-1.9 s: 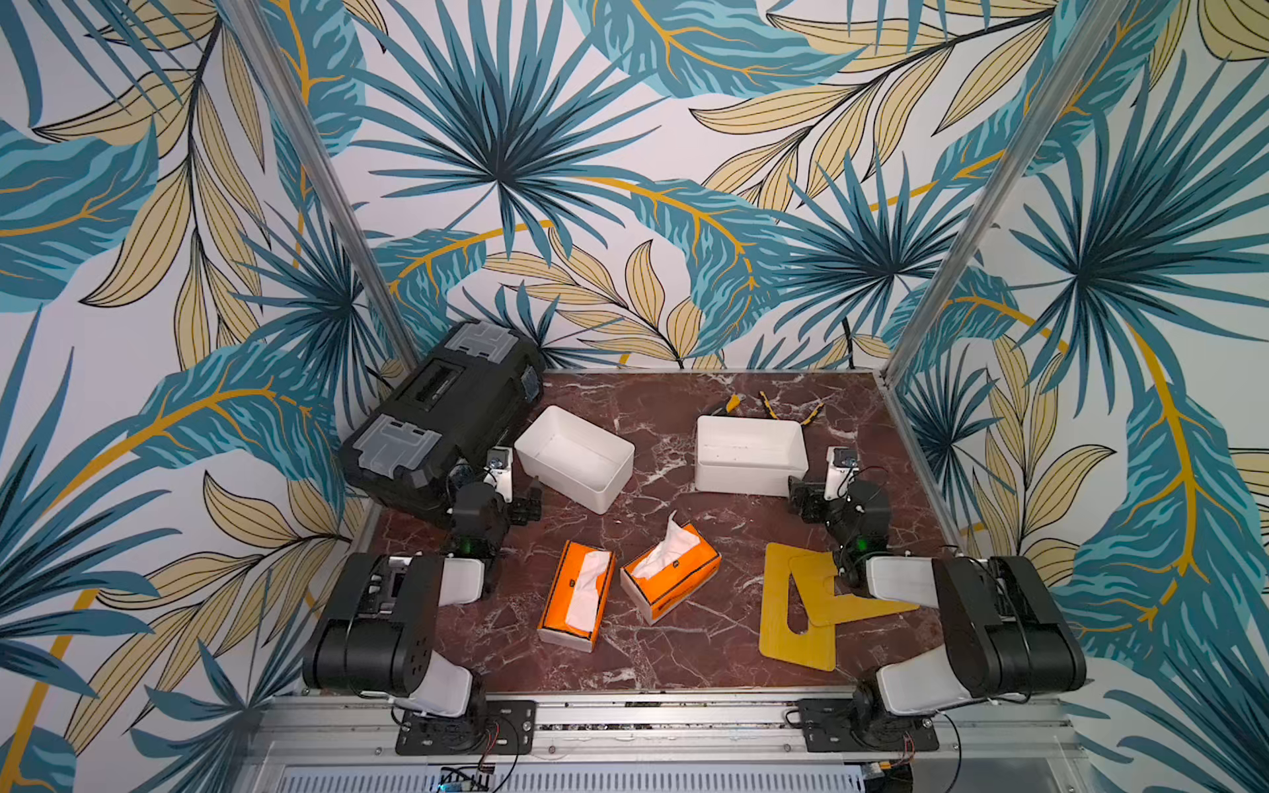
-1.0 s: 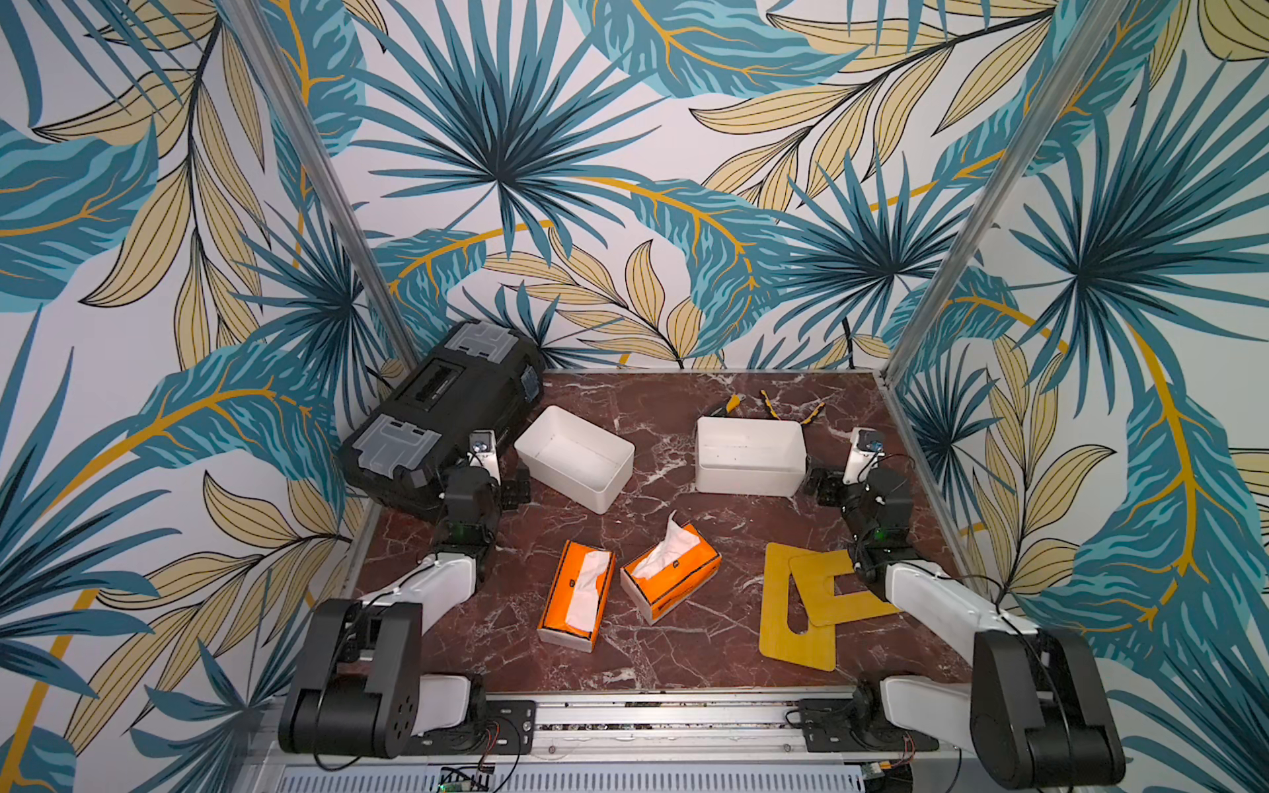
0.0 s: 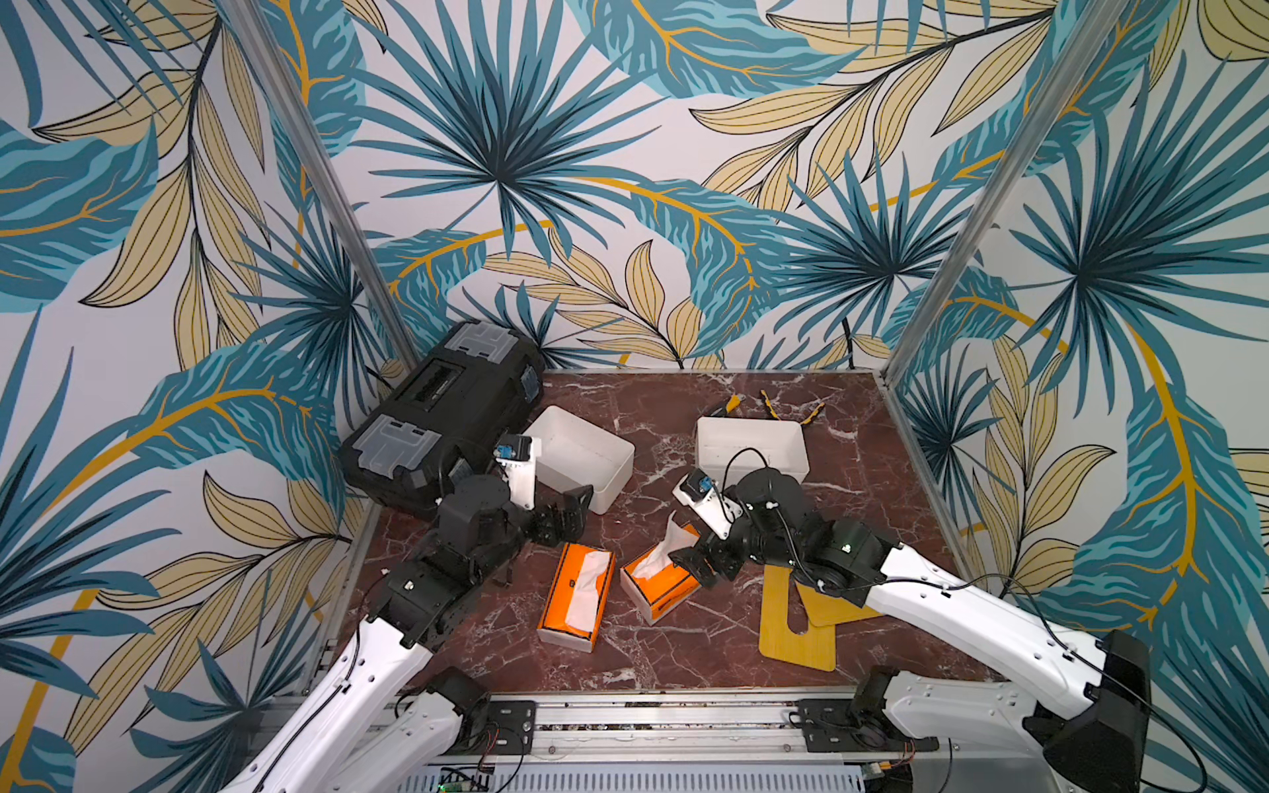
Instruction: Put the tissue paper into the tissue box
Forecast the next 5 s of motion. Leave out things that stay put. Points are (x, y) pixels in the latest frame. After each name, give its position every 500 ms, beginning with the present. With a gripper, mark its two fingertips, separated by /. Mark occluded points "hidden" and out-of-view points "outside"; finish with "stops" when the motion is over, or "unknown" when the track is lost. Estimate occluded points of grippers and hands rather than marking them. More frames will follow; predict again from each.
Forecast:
orange tissue pack: (577, 595) (577, 595) (577, 595) (579, 597) (580, 597) (574, 593) (556, 583) (543, 580) stops
robot's left gripper: (538, 480)/(591, 489) (542, 541)/(594, 547) (559, 561)/(610, 569) (553, 574)/(605, 583) (561, 575)/(613, 582) (560, 579)/(611, 587) (545, 567)/(591, 569) (476, 561)/(519, 541) (501, 513)/(557, 504) (486, 512)/(546, 521) (485, 518)/(545, 527)
robot's right gripper: (670, 554)/(702, 509) (666, 594)/(654, 535) (669, 596)/(652, 539) (682, 609)/(665, 546) (687, 616)/(671, 552) (694, 623)/(678, 559) (693, 628)/(679, 565) (679, 622)/(667, 559) (665, 599)/(648, 541) (657, 581)/(636, 532) (669, 588)/(646, 540)

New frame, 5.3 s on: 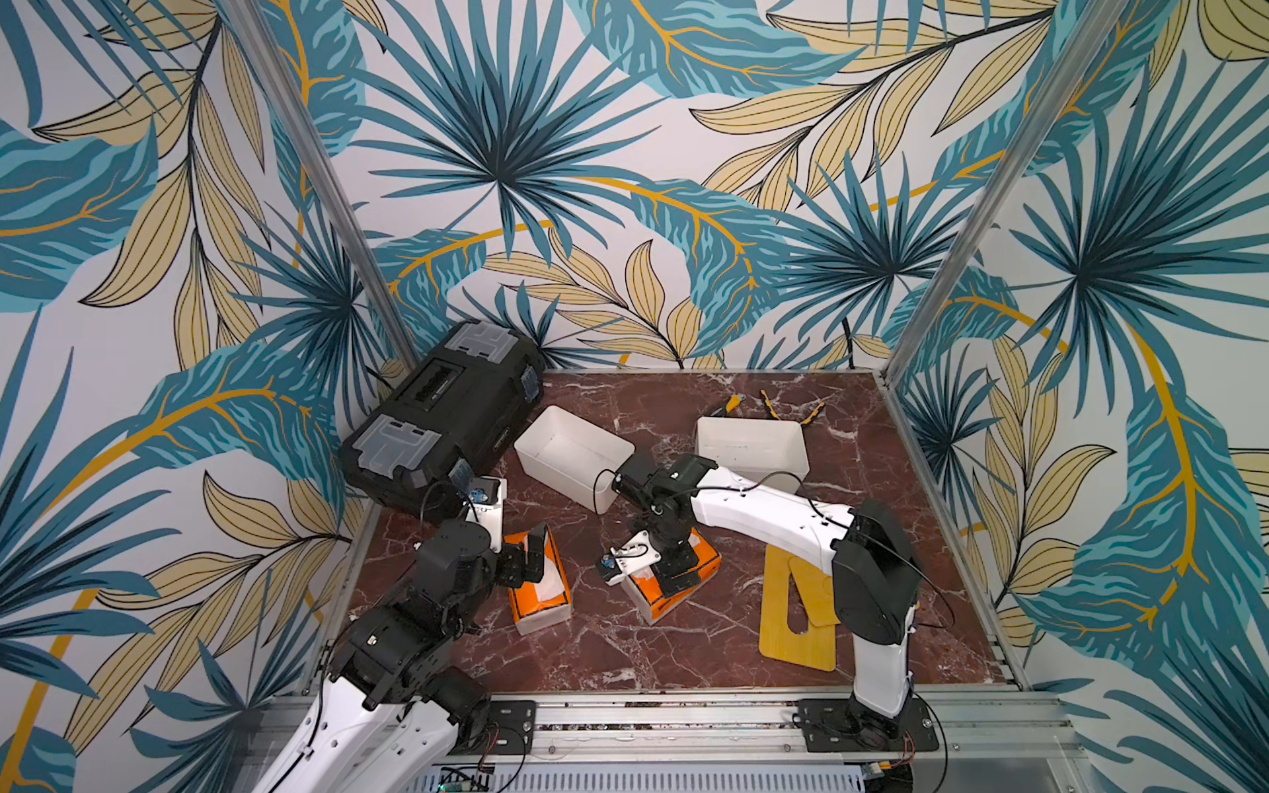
robot's right gripper: (668, 595)/(643, 549) (671, 603)/(646, 558) (669, 601)/(643, 555) (671, 598)/(645, 552) (666, 597)/(641, 550) (664, 596)/(639, 549) (656, 595)/(633, 547) (643, 595)/(622, 546) (640, 594)/(622, 545) (641, 603)/(626, 555) (654, 583)/(654, 543)

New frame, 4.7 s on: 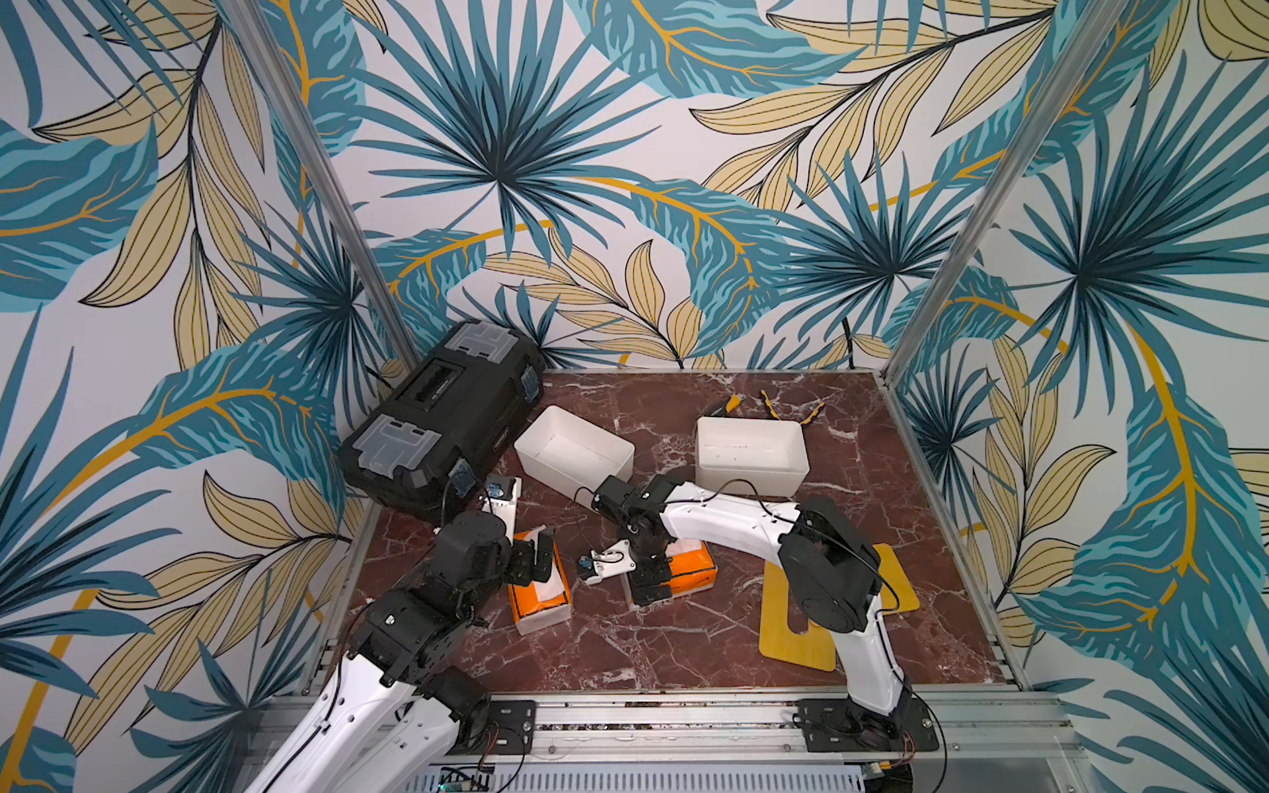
orange tissue pack: (670, 571) (696, 543) (716, 529) (718, 531) (716, 538) (718, 553) (716, 561) (714, 557) (693, 500) (631, 460) (616, 480)
white plastic box: (575, 458) (575, 458) (575, 458) (575, 458) (575, 458) (589, 472) (607, 494) stops
robot's left gripper: (495, 520)/(553, 531) (510, 517)/(567, 523) (579, 473)/(631, 486) (596, 463)/(641, 479) (610, 477)/(639, 488) (634, 497)/(642, 500) (645, 526)/(659, 531) (603, 486)/(653, 499) (544, 497)/(594, 493) (527, 497)/(575, 488) (519, 499)/(567, 488)
robot's right gripper: (645, 603)/(632, 556) (662, 555)/(674, 519) (682, 520)/(715, 489) (700, 531)/(735, 502) (695, 540)/(729, 513) (699, 561)/(732, 534) (696, 574)/(730, 546) (699, 561)/(726, 541) (680, 502)/(708, 481) (611, 463)/(637, 445) (599, 489)/(624, 472)

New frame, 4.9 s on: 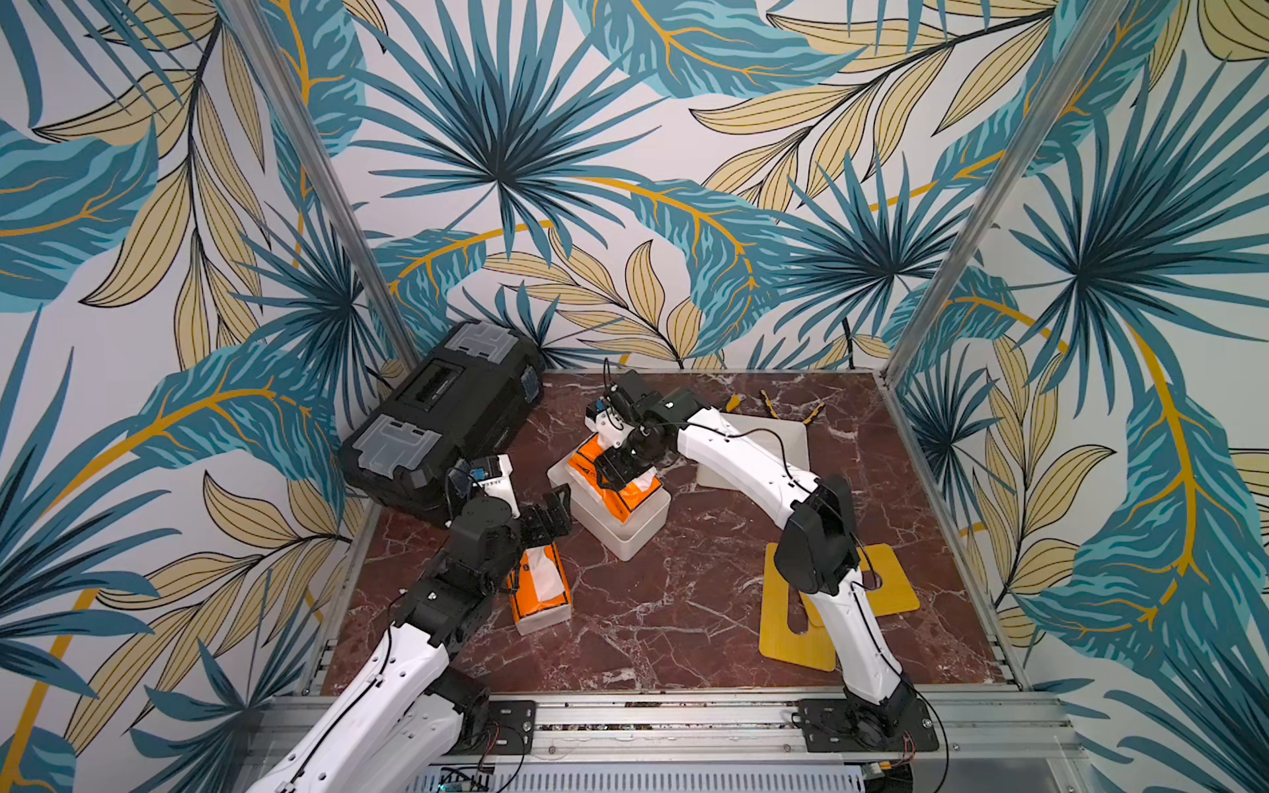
orange tissue pack: (617, 478) (614, 489) (613, 496) (613, 496) (613, 497) (613, 498) stops
orange tissue pack: (537, 581) (537, 581) (537, 581) (537, 581) (537, 581) (537, 581) (537, 581) (504, 581) stops
robot's left gripper: (519, 498)/(567, 487) (519, 501)/(567, 490) (519, 503)/(567, 492) (525, 508)/(570, 494) (533, 511)/(577, 497) (538, 515)/(580, 499) (580, 536)/(620, 523) (552, 545)/(587, 521) (533, 505)/(576, 487) (558, 437)/(598, 422) (564, 444)/(601, 430)
robot's right gripper: (600, 483)/(626, 465) (597, 504)/(625, 486) (588, 499)/(625, 476) (594, 458)/(634, 430) (579, 489)/(618, 467) (577, 498)/(617, 479) (610, 459)/(654, 437) (621, 508)/(665, 492) (631, 507)/(675, 506) (614, 505)/(653, 517) (614, 504)/(652, 516)

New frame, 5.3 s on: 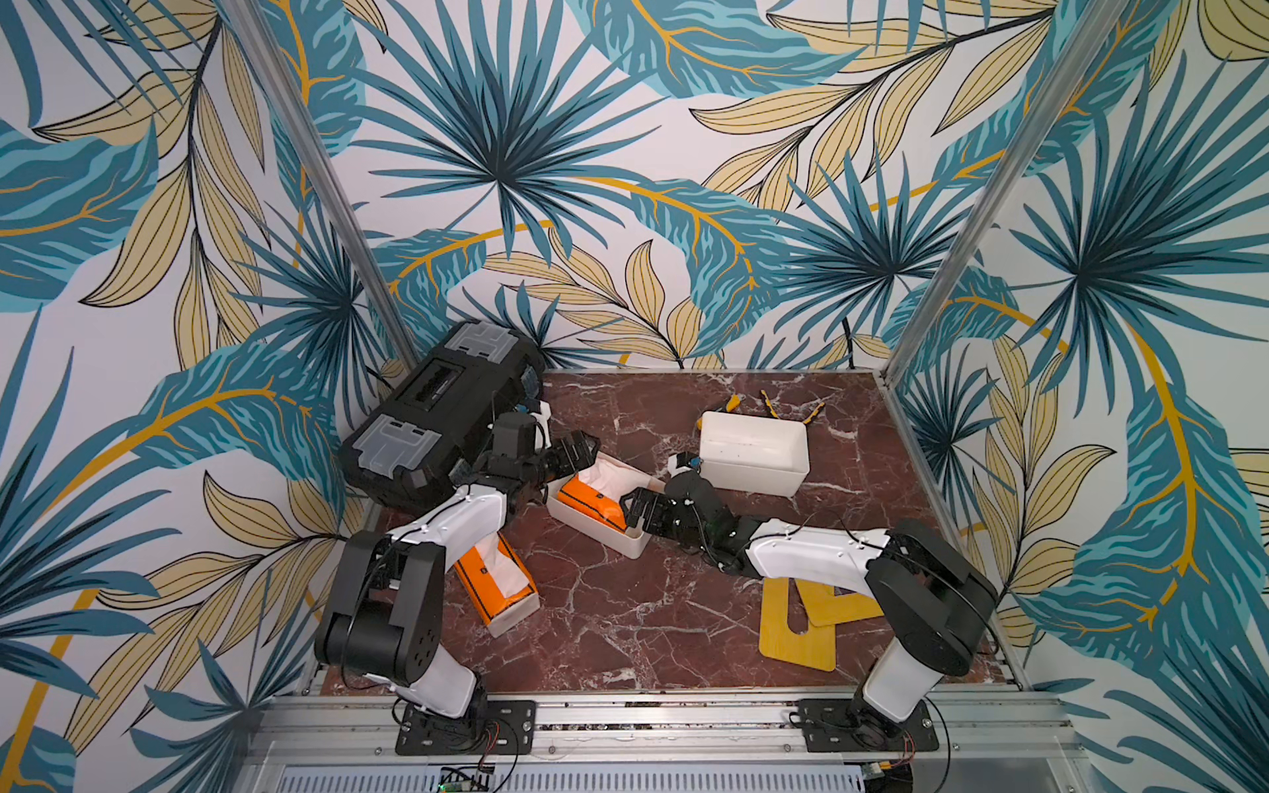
orange tissue pack: (605, 502) (640, 531) stops
white plastic box: (607, 506) (640, 533) stops
robot's left gripper: (565, 457)/(601, 443) (585, 512)/(623, 504) (572, 525)/(613, 522) (604, 540)/(646, 550) (604, 539)/(647, 550) (601, 534)/(644, 545) stops
robot's right gripper: (621, 500)/(659, 512) (657, 517)/(700, 523) (738, 515)/(790, 520) (778, 546)/(832, 557) (777, 569)/(827, 581) (774, 572)/(823, 588) (737, 546)/(776, 564) (744, 539)/(787, 561) (785, 547)/(833, 574) (816, 538)/(857, 576) (822, 539)/(851, 579)

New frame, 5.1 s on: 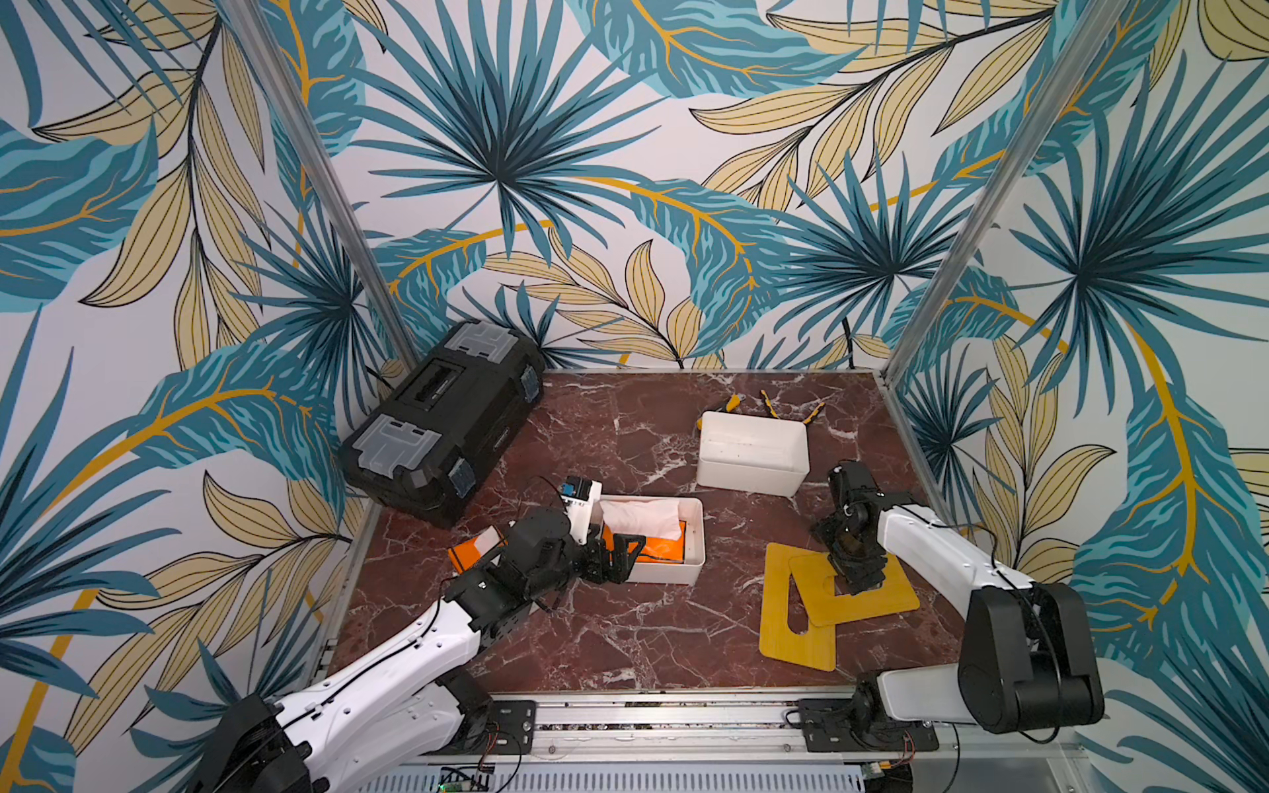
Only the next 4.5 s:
yellow slotted lid: (855, 585) (855, 585) (857, 589) (857, 589) (852, 578) (846, 568) (841, 562) (835, 555) stops
robot's left gripper: (601, 529)/(644, 541) (599, 529)/(642, 541) (598, 528)/(641, 540) (597, 528)/(641, 540) (596, 528)/(640, 540) (625, 534)/(665, 551) (737, 535)/(777, 567) (773, 539)/(809, 565) (798, 555)/(809, 561) (797, 551)/(799, 552)
robot's right gripper: (823, 544)/(850, 585) (831, 550)/(850, 588) (834, 556)/(849, 585) (836, 561)/(847, 583) (835, 538)/(845, 561) (824, 533)/(834, 556) (819, 527)/(826, 551) (819, 522)/(826, 545) stops

